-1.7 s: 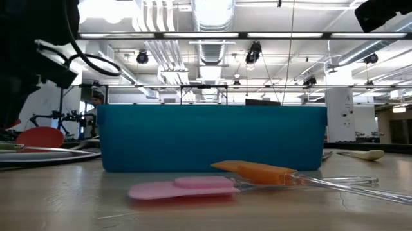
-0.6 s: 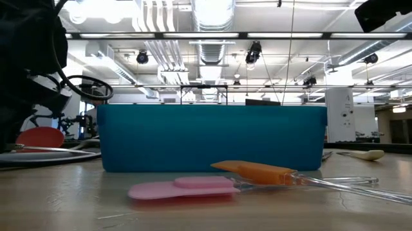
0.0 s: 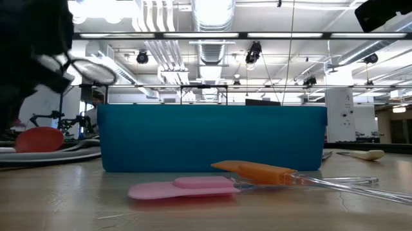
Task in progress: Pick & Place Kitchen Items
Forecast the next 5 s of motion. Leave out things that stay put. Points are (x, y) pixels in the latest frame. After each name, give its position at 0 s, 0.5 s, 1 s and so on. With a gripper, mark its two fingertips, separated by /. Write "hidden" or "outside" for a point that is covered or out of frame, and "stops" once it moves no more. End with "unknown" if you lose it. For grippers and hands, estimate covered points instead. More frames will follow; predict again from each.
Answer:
green-handled knife: (31, 133) (125, 49) (177, 48) (201, 63) (198, 96) (196, 109) hidden hidden hidden hidden hidden
robot's left gripper: (5, 132)/(2, 134) (120, 58)/(120, 57) (168, 61)/(169, 60) (194, 72)/(196, 71) (188, 103)/(189, 103) (185, 137)/(186, 137) (181, 157)/(182, 158) (188, 141)/(191, 141) (175, 83)/(177, 80) (128, 60)/(130, 59) (99, 78)/(100, 81)

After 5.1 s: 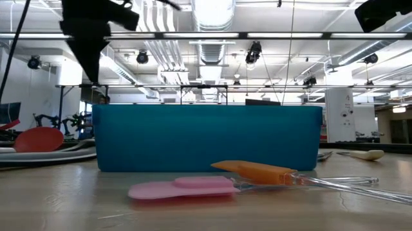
gray slotted spoon: (62, 150) (62, 150) (62, 150) (62, 150) (62, 150) (62, 150) (62, 151) (64, 138) (94, 98) (149, 64) (160, 91)
robot's left gripper: (95, 80)/(96, 83) (49, 99)/(54, 101) (63, 118)/(68, 120) (80, 129)/(86, 130) (76, 138)/(84, 140) (68, 160)/(74, 166) (84, 153)/(86, 154) (98, 129)/(101, 130) (138, 74)/(140, 74) (181, 62)/(182, 61) (197, 96)/(199, 96)

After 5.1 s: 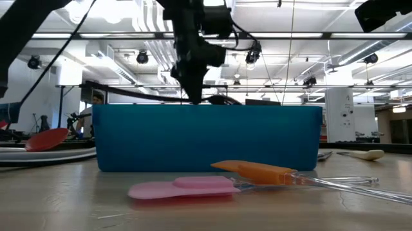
robot's left gripper: (197, 102)/(199, 101) (203, 110)/(205, 110) (211, 119)/(213, 119) (203, 130)/(205, 130) (204, 120)/(210, 118) (197, 79)/(204, 74) (208, 22)/(214, 15) outside (160, 2)/(161, 3) outside (98, 21)/(90, 13)
robot's right gripper: (361, 14)/(361, 14) (361, 14)/(361, 14) (361, 14)/(361, 14) (361, 14)/(361, 14) (361, 14)/(361, 14) (361, 14)/(361, 14) (361, 14)/(361, 14) (361, 14)/(361, 14) (358, 9)/(358, 9) outside (272, 2)/(272, 2)

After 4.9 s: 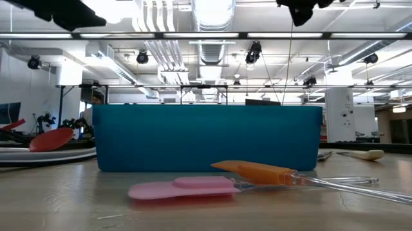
orange spatula with clear handle: (303, 180) (303, 180) (303, 180) (303, 180) (303, 180) (303, 180) (303, 180) (303, 180) (302, 180) (294, 169) (290, 166)
pink spatula with clear handle: (248, 186) (248, 186) (248, 186) (248, 186) (248, 186) (248, 186) (248, 186) (248, 186) (248, 186) (239, 185) (239, 185)
robot's left gripper: (102, 17)/(93, 9) (93, 35)/(87, 30) (92, 37)/(86, 32) stops
robot's right gripper: outside (262, 23)/(262, 23) (267, 19)/(266, 19) (291, 1)/(291, 1) (281, 5)/(271, 17) (294, 41)/(260, 65) (269, 69)/(253, 90) (285, 148)/(267, 148) (267, 192)/(258, 178) (261, 186)/(258, 179) (258, 152)/(258, 152)

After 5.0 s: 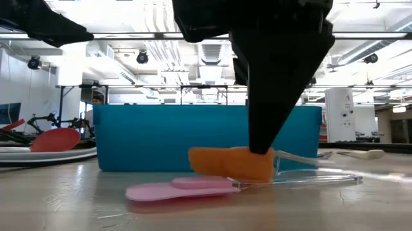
orange spatula with clear handle: (290, 166) (291, 175) (291, 175) (291, 175) (290, 175) (290, 174) (289, 174) (288, 173) (288, 173) (288, 173) (291, 169)
pink spatula with clear handle: (239, 185) (239, 185) (239, 185) (239, 185) (242, 185) (245, 185) (248, 185) (250, 185) (250, 185) (250, 185) (257, 187)
robot's right gripper: (258, 152)/(258, 152) (258, 151)/(257, 151) (288, 149)/(271, 152) (272, 155)/(248, 155) (263, 182)/(247, 175) (246, 177)/(244, 176) (247, 173)/(246, 173) (251, 150)/(236, 152) (269, 157)/(226, 152) (258, 168)/(221, 160) (257, 192)/(227, 183)

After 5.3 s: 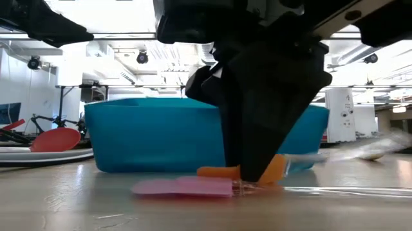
orange spatula with clear handle: (296, 162) (273, 119) (250, 77) (228, 48) (209, 77) hidden hidden hidden hidden hidden hidden
robot's right gripper: (257, 196)/(249, 193) (242, 155)/(242, 155) (253, 67)/(252, 67) (200, 54)/(200, 54) (192, 77)/(192, 77) (187, 96)/(187, 96) (189, 115)/(189, 115) (192, 124)/(192, 124) (190, 123)/(192, 124) (190, 113)/(195, 117) (204, 41)/(206, 45)

